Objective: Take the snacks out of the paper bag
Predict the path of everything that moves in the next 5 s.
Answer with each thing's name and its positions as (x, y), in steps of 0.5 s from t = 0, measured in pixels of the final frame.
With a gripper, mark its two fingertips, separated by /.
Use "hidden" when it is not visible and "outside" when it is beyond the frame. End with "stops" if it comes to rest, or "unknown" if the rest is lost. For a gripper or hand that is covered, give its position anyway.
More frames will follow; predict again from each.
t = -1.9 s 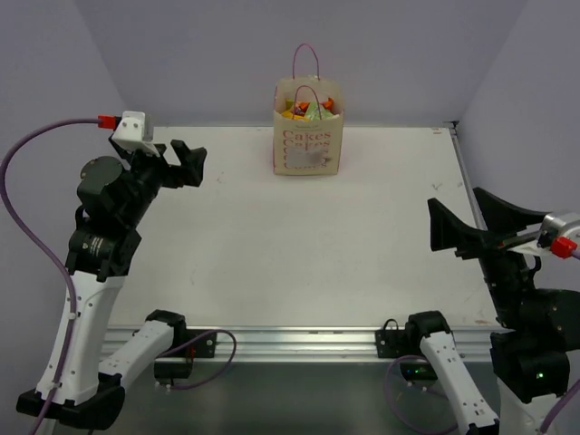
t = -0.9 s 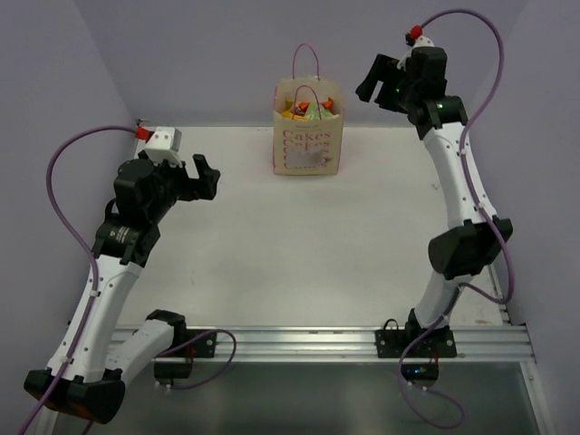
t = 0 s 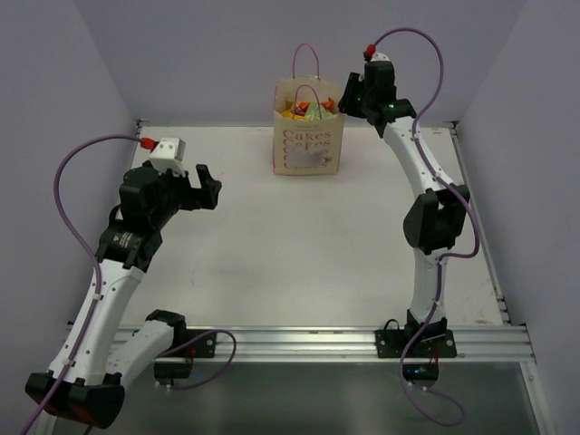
paper bag with pink sides: (308, 128) (318, 143) (328, 158) (340, 179) (347, 198) (350, 208) (350, 208) (343, 208) (306, 206) (264, 201) (249, 213)
small yellow snack packet: (294, 116) (306, 129) (318, 142) (333, 162) (340, 183) (343, 194) (343, 194) (333, 195) (295, 199) (255, 201) (241, 213)
small light green snack packet: (316, 113) (328, 131) (340, 148) (355, 171) (362, 193) (365, 203) (365, 203) (359, 201) (324, 200) (281, 196) (262, 199)
orange Fox's candy bag: (315, 109) (328, 124) (341, 139) (355, 161) (362, 181) (366, 191) (366, 191) (361, 191) (321, 189) (275, 185) (251, 191)
purple snack bag: hidden hidden hidden hidden hidden hidden hidden hidden (310, 214) (283, 212) (263, 213)
red snack bag: hidden hidden (338, 151) (347, 165) (353, 184) (356, 194) (356, 194) (348, 194) (309, 194) (266, 191) (246, 199)
robot's left gripper: (186, 180)/(220, 183) (186, 184)/(220, 188) (197, 174)/(228, 178) (240, 156)/(269, 163) (276, 133)/(304, 144) (321, 142)/(345, 158) (333, 155)/(344, 164) (331, 161)/(331, 161) (273, 174)/(273, 174) (231, 166)/(231, 166) (212, 198)/(215, 198)
robot's right gripper: (340, 104)/(348, 106) (342, 109)/(342, 109) (351, 147)/(351, 147) (365, 183)/(365, 183) (373, 208)/(374, 208) (368, 215)/(392, 216) (373, 216)/(401, 216) (372, 214)/(400, 214) (341, 199)/(365, 195) (294, 185)/(315, 174) (299, 194)/(321, 184)

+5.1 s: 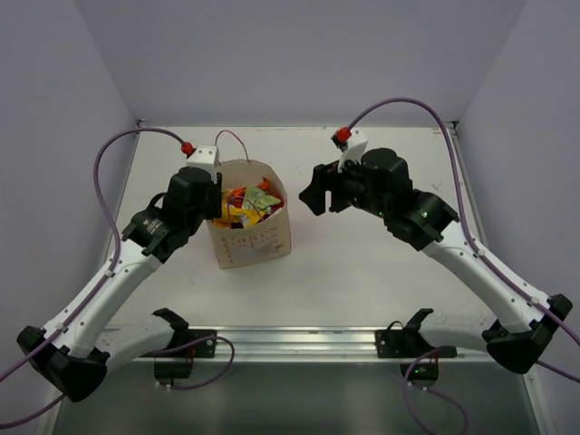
paper bag with pink sides: (247, 215) (247, 215) (247, 215) (247, 214) (241, 207) (243, 208) (245, 211) (239, 204) stops
small yellow snack packet: (239, 215) (239, 215) (239, 215) (238, 215) (235, 210) (244, 215) (252, 219) (253, 210) (255, 217) (255, 223) (256, 221)
small light green snack packet: (259, 199) (259, 199) (259, 199) (259, 199) (252, 192) (254, 194) (256, 196) (250, 187) (248, 191) (251, 195) (253, 197)
orange Fox's candy bag: (248, 192) (248, 192) (248, 192) (248, 192) (242, 186) (241, 186) (241, 187) (239, 179) (236, 182) stops
red snack bag: (243, 200) (243, 200) (243, 200) (243, 200) (239, 195) (241, 196) (244, 198) (239, 189) (238, 193) stops
robot's left gripper: (208, 196)/(219, 197) (184, 160)/(217, 170) (214, 153)/(232, 165) (232, 167)/(234, 168) (224, 161)/(224, 161) (223, 165)/(223, 165) (222, 170)/(222, 170) (220, 158)/(220, 158) (220, 170)/(220, 170) (224, 170)/(224, 170) (225, 170)/(225, 170)
robot's right gripper: (300, 195)/(322, 185) (307, 207)/(330, 194) (313, 220)/(334, 205) (313, 221)/(334, 207) (307, 216)/(329, 200) (292, 196)/(313, 181) (266, 209)/(283, 191) (251, 209)/(268, 191) (247, 215)/(264, 197) (250, 222)/(268, 208) (257, 218)/(257, 218)

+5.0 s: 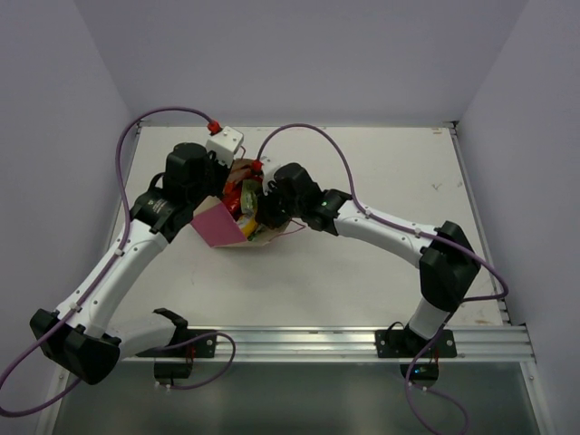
small yellow snack packet: (256, 221) (274, 185) (298, 186) (315, 195) (329, 203) (329, 203) (329, 203) hidden (329, 203) stops
small light green snack packet: (253, 197) (246, 200) (247, 200) (247, 200) (247, 200) (244, 202) (240, 203) (264, 192) (315, 178) (379, 185) hidden
robot's right gripper: (257, 218)/(257, 218) (287, 181)/(287, 180) (342, 185)/(342, 185) (326, 191)/(348, 193) (257, 200)/(275, 176) (242, 217)/(260, 193) (244, 208)/(253, 196) (252, 192)/(255, 189) (342, 163)/(346, 162) (381, 194)/(388, 197) (319, 174)/(341, 177)

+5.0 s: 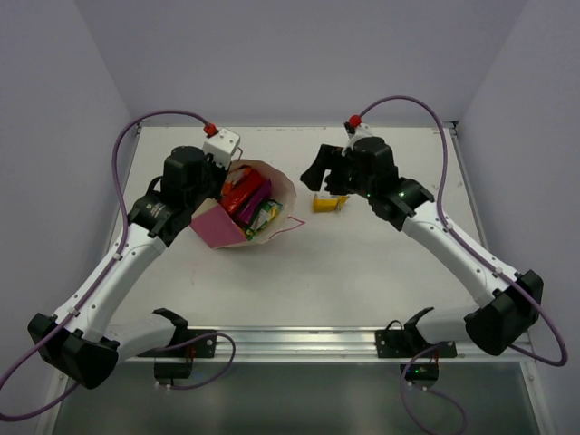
orange Fox's candy bag: (234, 184) (234, 186) (233, 187) (234, 184) (237, 179) (253, 168) (357, 183) (361, 242) (360, 251) stops
robot's right gripper: (303, 176)/(325, 178) (240, 189)/(256, 191) (227, 185)/(242, 192) (226, 181)/(234, 185) (232, 185)/(232, 185) (258, 163)/(258, 163) (362, 186)/(363, 186) (364, 227)/(369, 230) (307, 173)/(330, 176) (242, 201)/(266, 198) (257, 207)/(281, 208)

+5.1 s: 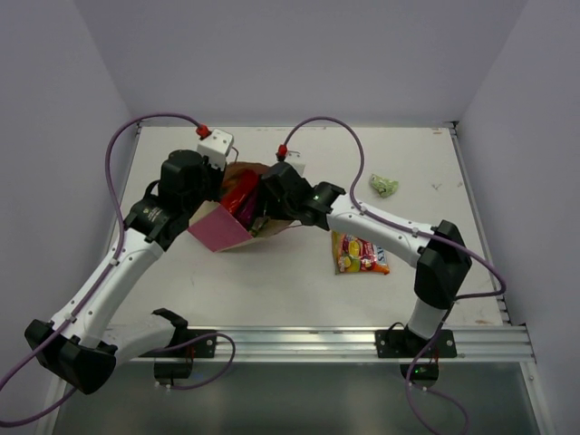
green and white snack bag: (262, 218) (261, 216) (258, 193) (334, 129) (319, 147) (306, 172) stops
purple snack bag: (250, 206) (249, 205) (248, 203) (248, 201) (248, 201) (248, 200) (248, 203) (250, 207) (251, 211) (253, 210) (259, 198)
robot's right gripper: (257, 208)/(280, 210) (266, 211)/(266, 211) (265, 180)/(266, 180) (350, 118)/(350, 118) (320, 149)/(320, 149) (323, 148)/(344, 155) (268, 148)/(289, 148) (237, 202)/(255, 204) (250, 209)/(264, 212) (255, 207)/(255, 207) (250, 181)/(250, 181)

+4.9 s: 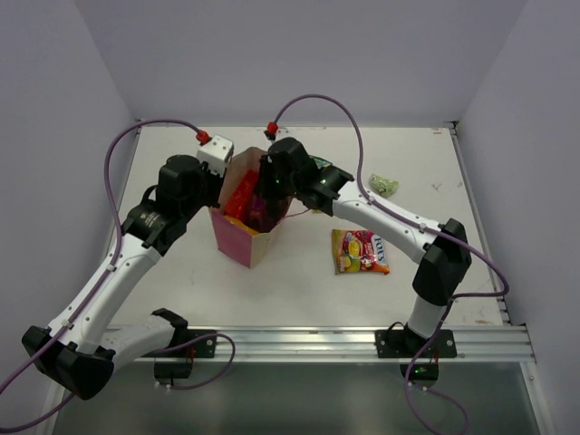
purple snack bag: (261, 201) (244, 174) (345, 110) (376, 125) (341, 142) stops
robot's right gripper: (254, 189)/(254, 189) (241, 153)/(241, 153) (354, 88)/(354, 88) (361, 118)/(361, 118) (349, 127)/(366, 133) (287, 121)/(310, 122) (239, 195)/(260, 198) (238, 198)/(261, 208) (247, 197)/(247, 197) (249, 194)/(249, 194) (245, 171)/(245, 171)

